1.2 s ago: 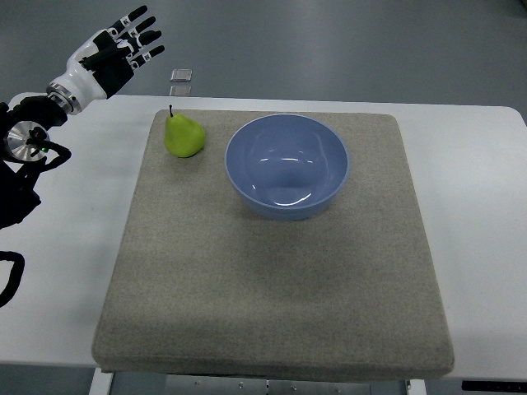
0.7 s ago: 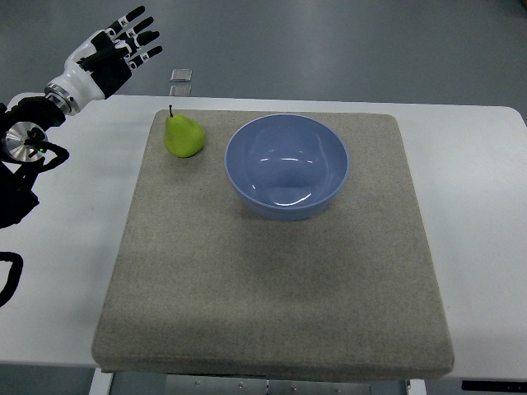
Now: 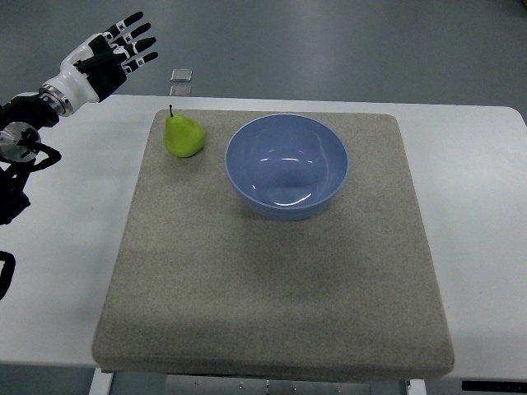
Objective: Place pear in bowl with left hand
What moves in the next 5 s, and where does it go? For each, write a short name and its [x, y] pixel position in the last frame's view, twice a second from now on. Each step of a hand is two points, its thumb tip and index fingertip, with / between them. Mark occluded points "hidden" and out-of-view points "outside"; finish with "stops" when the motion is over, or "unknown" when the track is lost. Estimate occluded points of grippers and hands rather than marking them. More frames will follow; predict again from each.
green pear: [184, 136] [184, 136] [184, 136] [184, 136] [184, 138] [186, 140] [188, 137] [187, 133] [189, 103] [236, 105] [274, 126]
black and white robot hand: [125, 57]/[142, 14] [184, 81]/[178, 39] [184, 119]/[194, 65] [179, 145]/[198, 94] [178, 163]/[202, 114] [183, 165]/[206, 115] [185, 160]/[206, 113] [185, 156]/[203, 119] [185, 129]/[207, 92] [227, 133]/[259, 95] [260, 154]/[300, 118]

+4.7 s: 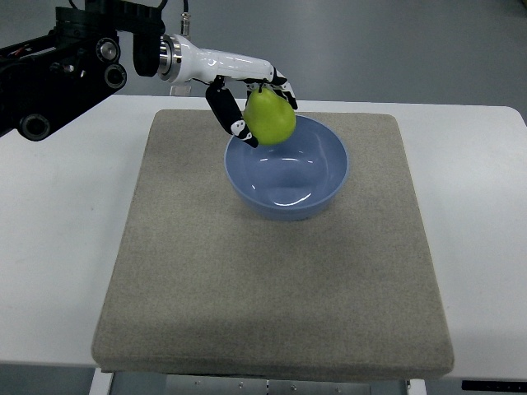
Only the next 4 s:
green pear: [269, 117] [277, 133] [285, 150] [291, 165] [289, 175] [287, 183] stops
black and white robot hand: [256, 146]/[296, 108] [263, 160]/[304, 125] [270, 174]/[311, 143] [277, 173]/[316, 141] [285, 116]/[312, 64] [277, 58]/[287, 1] [201, 27]/[199, 0] [152, 33]/[167, 0] [149, 33]/[168, 0]

